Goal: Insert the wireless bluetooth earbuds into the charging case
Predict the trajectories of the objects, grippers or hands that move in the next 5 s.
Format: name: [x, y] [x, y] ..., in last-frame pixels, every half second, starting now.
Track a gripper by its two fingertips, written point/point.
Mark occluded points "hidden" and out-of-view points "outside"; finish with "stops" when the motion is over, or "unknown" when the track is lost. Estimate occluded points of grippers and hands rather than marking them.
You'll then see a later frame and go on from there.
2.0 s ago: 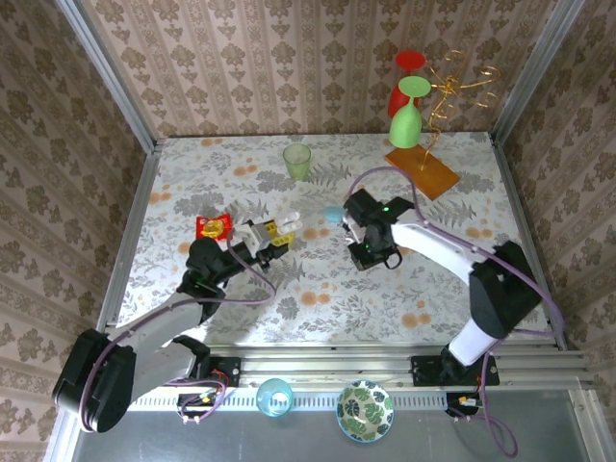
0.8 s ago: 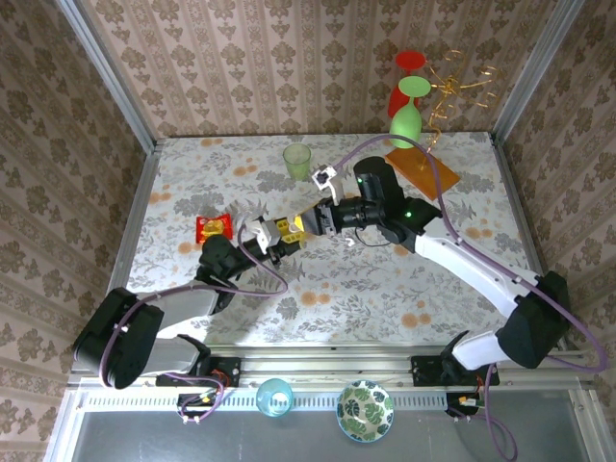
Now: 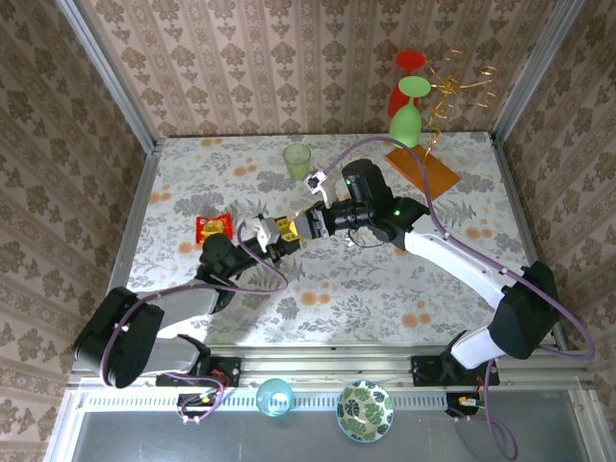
white charging case: [297, 220] [297, 220] [297, 219] [296, 218] [295, 215] [293, 215] [291, 216] [291, 218] [291, 219] [286, 218] [277, 215]
white earbud: [292, 226] [292, 225] [292, 225] [291, 223] [290, 222] [287, 222] [286, 223] [286, 224] [286, 225] [281, 223] [272, 220]
robot's left gripper: [302, 223]/[306, 229] [302, 222]/[306, 228] [302, 222]/[306, 228] [301, 220]/[304, 226] [298, 218]/[302, 224] [292, 217]/[296, 224] [292, 219]/[296, 225] [292, 222]/[296, 228] [292, 222]/[296, 228] [290, 220]/[294, 226] [278, 215]/[283, 221]
robot's right gripper: [290, 225]/[296, 221] [292, 223]/[304, 214] [295, 228]/[319, 212] [296, 228]/[320, 214] [301, 222]/[324, 211] [344, 215]/[367, 216] [347, 238]/[363, 242] [344, 238]/[354, 240] [347, 245]/[351, 245] [359, 249]/[363, 248] [355, 257]/[364, 251]

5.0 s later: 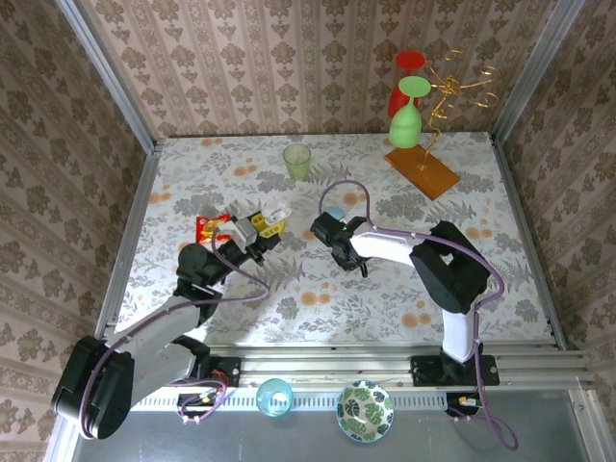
white charging case: [277, 215] [277, 215] [278, 215] [279, 215] [281, 215] [282, 216] [298, 218] [311, 220] [313, 220] stops
white earbud: [272, 220] [272, 220] [273, 220] [274, 221] [276, 221] [277, 221] [292, 223] [305, 225] stops
white earbud: hidden hidden [358, 262] hidden hidden hidden hidden [331, 217] [326, 216] stops
robot's left gripper: [278, 215]/[283, 220] [278, 215]/[283, 221] [278, 216]/[283, 222] [280, 217]/[285, 222] [281, 217]/[286, 223] [284, 219]/[288, 224] [299, 221]/[303, 227] [313, 225]/[316, 231] stops
robot's right gripper: [355, 258]/[364, 251] [348, 253]/[366, 247] [360, 252]/[372, 255] [359, 258]/[368, 261] [361, 259]/[366, 261] [362, 252]/[367, 252] [354, 224]/[359, 222] [335, 219]/[340, 214] [328, 215]/[332, 211] [326, 216]/[330, 212] [328, 223]/[332, 216]

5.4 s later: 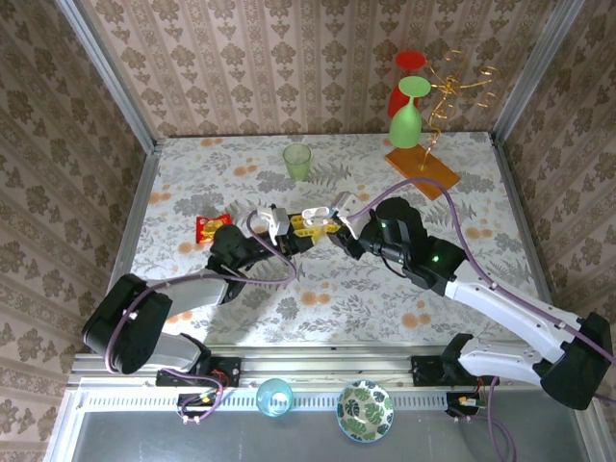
white charging case: [317, 217] [317, 217] [318, 217] [316, 225] [314, 233] [312, 238] [311, 239] [310, 239] [307, 238] stops
white earbud: [310, 222] [311, 222] [311, 221] [311, 229] [308, 237] [306, 241] stops
white earbud: [324, 221] [324, 221] [323, 220] [323, 228] [320, 236] [318, 241] [317, 242] [317, 243] hidden [315, 237] [314, 238]
robot's left gripper: [318, 222]/[321, 228] [319, 221]/[321, 227] [320, 222]/[322, 228] [318, 227]/[320, 234] [314, 237]/[316, 244] [313, 240]/[315, 247] [312, 240]/[314, 248] [312, 242]/[314, 249] [311, 239]/[312, 246] stops
robot's right gripper: [327, 226]/[331, 219] [323, 226]/[328, 219] [327, 226]/[330, 221] [333, 227]/[335, 223] [331, 233]/[333, 229] [328, 239]/[329, 236] [325, 245]/[327, 241] [323, 246]/[324, 242] [320, 253]/[323, 237] [326, 224]/[341, 205] [315, 221]/[334, 211]

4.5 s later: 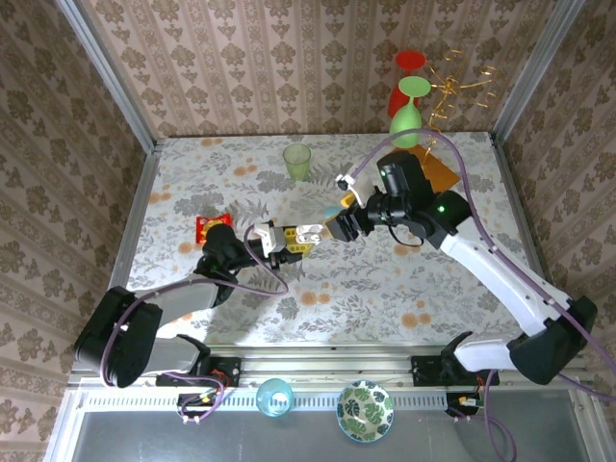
white charging case: [309, 234] [308, 235] [309, 236] [312, 238] [314, 239] [315, 240] [326, 232] [332, 238] [335, 247] stops
robot's left gripper: [310, 236]/[312, 243] [311, 237]/[312, 244] [310, 236]/[312, 243] [314, 237]/[315, 244] [318, 241]/[318, 248] [318, 242]/[318, 248] [302, 224]/[312, 258] [283, 226]/[302, 258] [285, 235]/[301, 267] [232, 212]/[264, 229] [193, 226]/[227, 230]
robot's right gripper: [326, 223]/[341, 204] [315, 221]/[334, 211] [318, 231]/[336, 220] [328, 252]/[339, 235] [324, 248]/[327, 237] [323, 247]/[324, 243] [333, 244]/[335, 241] [338, 240]/[341, 241] [336, 246]/[347, 249] [367, 205]/[400, 203] [408, 202]/[443, 201]

